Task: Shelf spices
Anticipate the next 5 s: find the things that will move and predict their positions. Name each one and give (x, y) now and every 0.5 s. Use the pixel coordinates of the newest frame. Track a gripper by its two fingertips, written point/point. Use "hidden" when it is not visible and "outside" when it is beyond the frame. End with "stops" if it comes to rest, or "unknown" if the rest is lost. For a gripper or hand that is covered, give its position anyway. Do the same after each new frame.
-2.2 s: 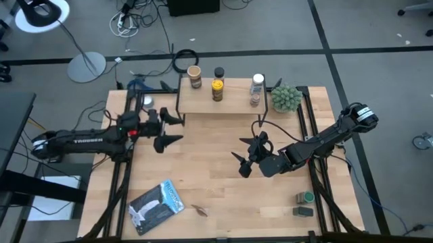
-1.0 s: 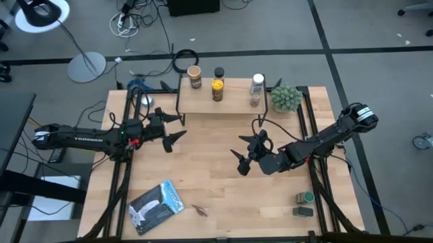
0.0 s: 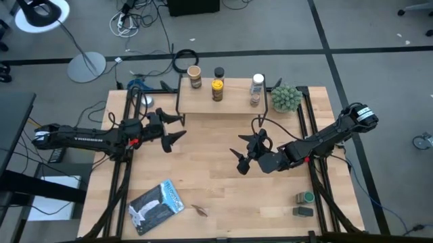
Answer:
red-capped spice jar: hidden hidden (299, 157) hidden hidden hidden hidden (285, 151) (278, 151) (271, 151) (265, 152)
robot's left gripper: (183, 117)/(187, 131) (186, 132)/(186, 140) (184, 139)/(185, 145) stops
robot's right gripper: (230, 149)/(238, 136) (234, 148)/(243, 136) (248, 156)/(257, 141) (280, 161)/(284, 158) (298, 166)/(306, 164) (301, 160)/(311, 159) (297, 155)/(309, 153) (272, 166)/(282, 161) (283, 159)/(291, 155) (285, 150)/(289, 149) (283, 144)/(284, 144)

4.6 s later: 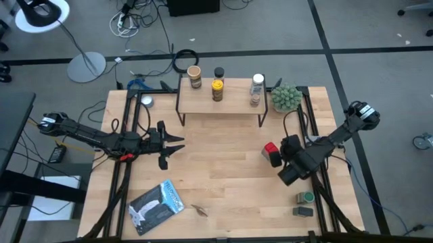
red-capped spice jar: (269, 151) (264, 152) (258, 154) stops
robot's right gripper: (284, 148)/(286, 147) (284, 144)/(284, 144) (265, 144)/(265, 144) (286, 154)/(286, 154) (305, 186)/(305, 186) (315, 212)/(315, 212) (309, 213)/(309, 213) (295, 205)/(295, 205) (309, 216)/(309, 216) (291, 200)/(291, 200) (265, 172)/(265, 172)

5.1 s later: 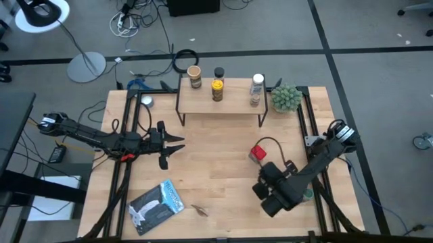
green-capped spice jar: (305, 198) hidden hidden hidden (265, 201) (266, 200) (249, 194) stops
robot's right gripper: (269, 173)/(269, 173) (311, 193)/(311, 193) (311, 194)/(311, 194) (280, 194)/(280, 194) (287, 199)/(287, 199) (274, 205)/(274, 205) (266, 191)/(266, 191) (272, 187)/(272, 187) (270, 149)/(270, 149) (281, 111)/(281, 111) (264, 101)/(264, 101)

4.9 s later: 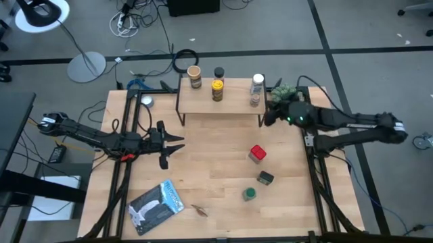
small clear spice jar: (255, 100) (255, 100) (253, 99) (247, 99) (246, 99) (241, 101) (229, 104) stops
robot's right gripper: (265, 102)/(265, 102) (255, 99)/(255, 99) (259, 94)/(259, 94) (251, 97)/(251, 97) (250, 95)/(250, 95) (244, 96)/(244, 96) (243, 98)/(243, 98) (264, 120)/(264, 120) (267, 166)/(267, 166) (268, 196)/(269, 195) (267, 219)/(274, 215)

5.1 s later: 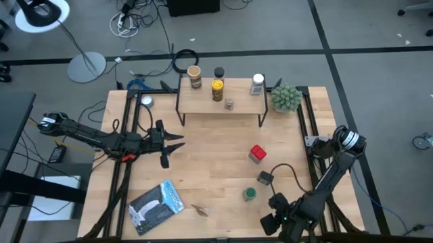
robot's right gripper: (268, 221)/(276, 217) (266, 223)/(278, 216) (250, 208)/(263, 201) (244, 200)/(256, 194) (242, 197)/(254, 191) (246, 196)/(254, 192) (244, 200)/(251, 195) (246, 166)/(252, 157) (256, 121)/(261, 113) (277, 116)/(281, 109) (274, 105)/(276, 98)

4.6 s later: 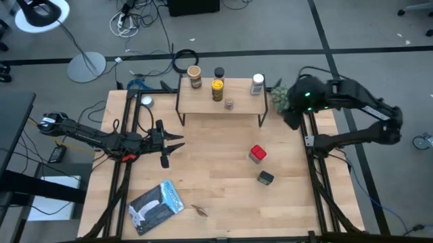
robot's right gripper: (282, 113)/(286, 105) (271, 104)/(273, 96) (261, 102)/(261, 94) (258, 103)/(258, 95) (258, 106)/(257, 98) (258, 106)/(257, 98) (258, 106)/(257, 98) (259, 105)/(258, 97) (259, 106)/(258, 96) (259, 100)/(259, 89) (262, 93)/(263, 82)

